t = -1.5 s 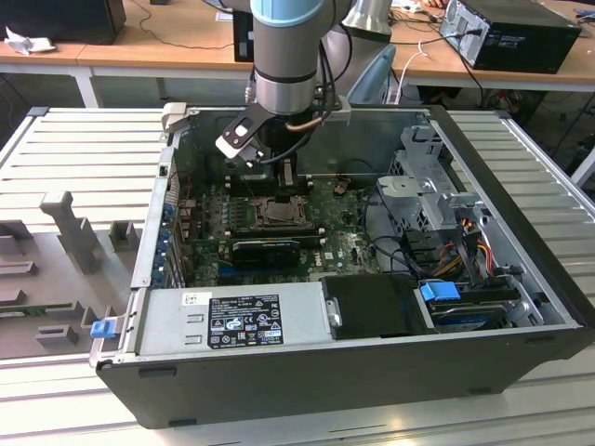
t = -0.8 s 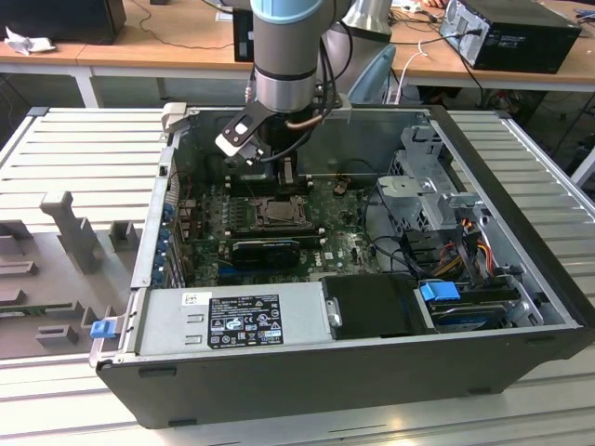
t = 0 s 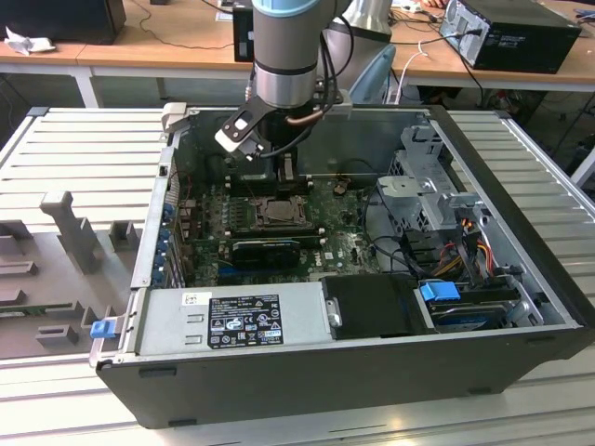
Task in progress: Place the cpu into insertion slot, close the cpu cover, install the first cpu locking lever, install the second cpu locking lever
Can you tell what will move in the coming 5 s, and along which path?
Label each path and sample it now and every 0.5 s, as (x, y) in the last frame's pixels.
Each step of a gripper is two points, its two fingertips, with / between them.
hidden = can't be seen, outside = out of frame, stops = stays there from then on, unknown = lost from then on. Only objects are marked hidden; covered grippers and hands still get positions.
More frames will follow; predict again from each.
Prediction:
gripper: (283, 199)/(283, 199) (283, 195)/(283, 195) (283, 188)/(283, 188) (284, 181)/(284, 181) stops

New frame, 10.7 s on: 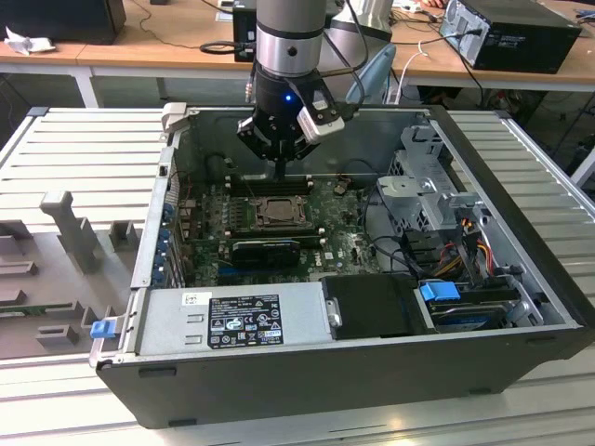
gripper: (279, 180)/(279, 180) (279, 180)/(279, 180) (277, 179)/(277, 179) (271, 179)/(270, 179) (257, 179)/(257, 179) (255, 182)/(254, 182) (247, 182)/(247, 182) (235, 183)/(235, 183) (231, 183)/(231, 183) (231, 180)/(231, 180) (231, 178)/(231, 178)

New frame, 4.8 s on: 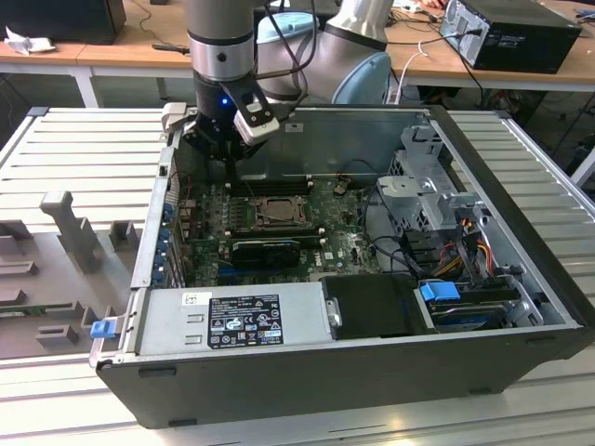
metal cpu locking lever: (249, 188) (250, 187) (251, 187) (251, 187) (253, 186) (253, 186) (254, 186) (255, 186) (257, 185) (258, 185) (275, 189)
gripper: (231, 179)/(231, 179) (232, 178)/(231, 178) (235, 178)/(234, 178) (238, 178)/(237, 178) (241, 177)/(240, 177) (244, 177)/(243, 177) (246, 177)/(246, 177) (248, 177)/(247, 177) (250, 177)/(250, 177) stops

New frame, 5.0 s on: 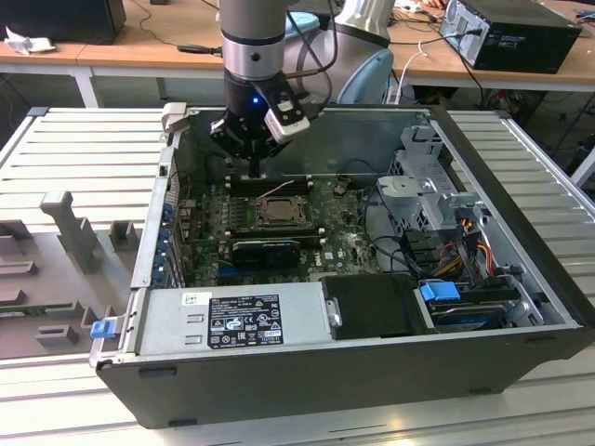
gripper: (255, 177)/(255, 177) (257, 177)/(257, 177) (260, 177)/(260, 177) (262, 177)/(262, 177) (266, 177)/(266, 177) (267, 175)/(267, 175) (269, 176)/(269, 176) (274, 181)/(274, 181) (278, 185)/(278, 185) (283, 186)/(283, 186) (286, 188)/(285, 188)

